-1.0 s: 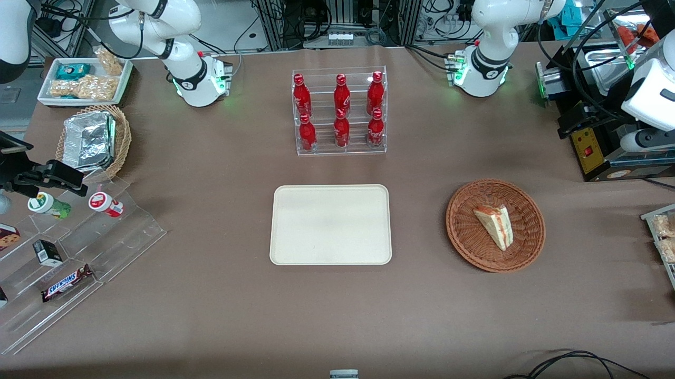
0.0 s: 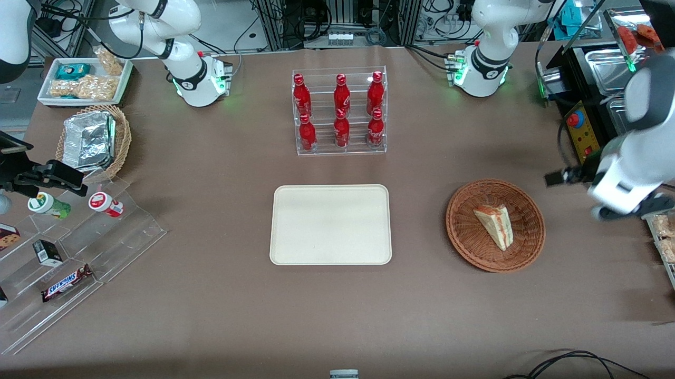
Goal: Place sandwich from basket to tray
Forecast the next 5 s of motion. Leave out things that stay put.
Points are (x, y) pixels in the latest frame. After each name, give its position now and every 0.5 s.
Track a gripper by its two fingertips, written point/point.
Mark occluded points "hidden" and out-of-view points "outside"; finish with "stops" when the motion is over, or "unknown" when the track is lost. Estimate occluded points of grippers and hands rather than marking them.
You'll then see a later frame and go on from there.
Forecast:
wedge sandwich: (496, 225) (496, 225) (496, 225) (496, 225) (496, 225) (496, 223) (401, 215) (355, 226) (338, 231) (333, 234) (330, 234)
gripper: (549, 181)/(589, 172) (522, 226)/(548, 208) (500, 231)/(523, 215) (493, 229)/(515, 213) (490, 225)/(502, 216) (493, 218)/(498, 216) (399, 200)/(404, 200) (353, 216)/(357, 216) (335, 224)/(340, 224) (330, 229)/(339, 228) (327, 227)/(337, 226)

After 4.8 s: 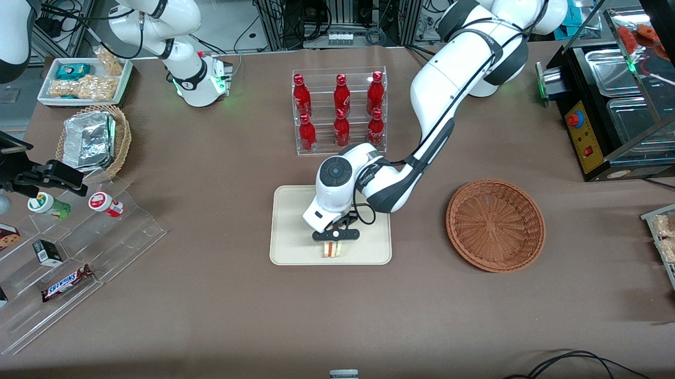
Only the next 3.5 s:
gripper: (328, 228)/(338, 227) (322, 226)/(336, 225) (335, 237)/(367, 229) (426, 227)/(462, 214) (540, 198)/(579, 184) (555, 162)/(596, 152) (566, 142)/(609, 132) (573, 139)/(618, 131)

